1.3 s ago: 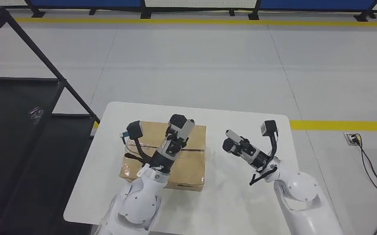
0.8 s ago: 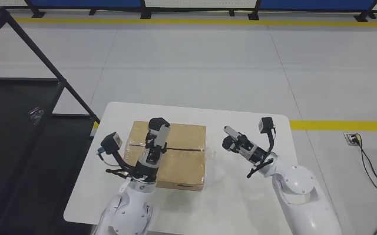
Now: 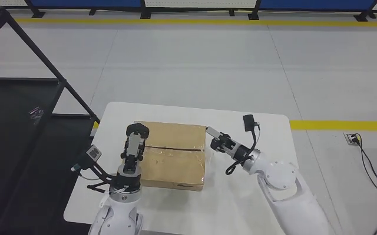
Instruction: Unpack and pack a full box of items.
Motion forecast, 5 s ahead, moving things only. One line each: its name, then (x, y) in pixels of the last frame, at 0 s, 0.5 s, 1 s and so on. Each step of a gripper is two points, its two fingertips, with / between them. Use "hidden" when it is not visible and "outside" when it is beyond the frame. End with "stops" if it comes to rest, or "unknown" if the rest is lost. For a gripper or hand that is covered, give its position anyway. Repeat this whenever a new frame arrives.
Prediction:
robot's left gripper: (138, 125)/(135, 136) (127, 125)/(123, 137) (129, 124)/(124, 136) (127, 125)/(120, 140) (95, 129)/(75, 146) (74, 133)/(36, 136) (82, 133)/(51, 128) (109, 142)/(95, 128) (129, 146)/(122, 132) (129, 144)/(118, 130) (129, 142)/(117, 128)
robot's right gripper: (207, 128)/(213, 140) (179, 134)/(191, 145) (174, 136)/(185, 148) (168, 136)/(178, 148) (153, 138)/(167, 150) (146, 133)/(161, 146) (141, 132)/(156, 147) (131, 127)/(146, 144) (126, 128)/(142, 146) (132, 135)/(146, 147) (143, 145)/(143, 145)

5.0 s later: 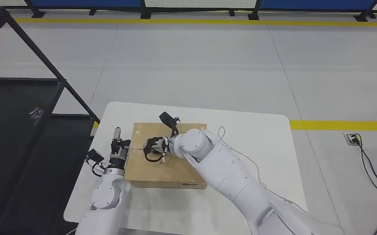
brown cardboard box: (167, 155) (168, 155) (170, 155) (171, 155) (171, 155) (172, 155) (172, 155) (174, 155) (176, 155) stops
robot's left gripper: (129, 142)/(117, 128) (130, 141)/(119, 126) (132, 141)/(122, 126) (132, 142)/(122, 127) (133, 142)/(124, 128) (134, 143)/(125, 128) (134, 142)/(125, 128) (135, 142)/(128, 127) (138, 142)/(131, 127) (139, 143)/(132, 127) (140, 142)/(135, 126)
robot's right gripper: (143, 145)/(143, 145) (151, 144)/(152, 144) (162, 146)/(162, 147) (173, 136)/(173, 136) (186, 127)/(186, 127) (167, 141)/(167, 141) (174, 147)/(174, 147) (192, 146)/(192, 146) (212, 142)/(212, 142) (218, 146)/(218, 146) (225, 141)/(225, 141)

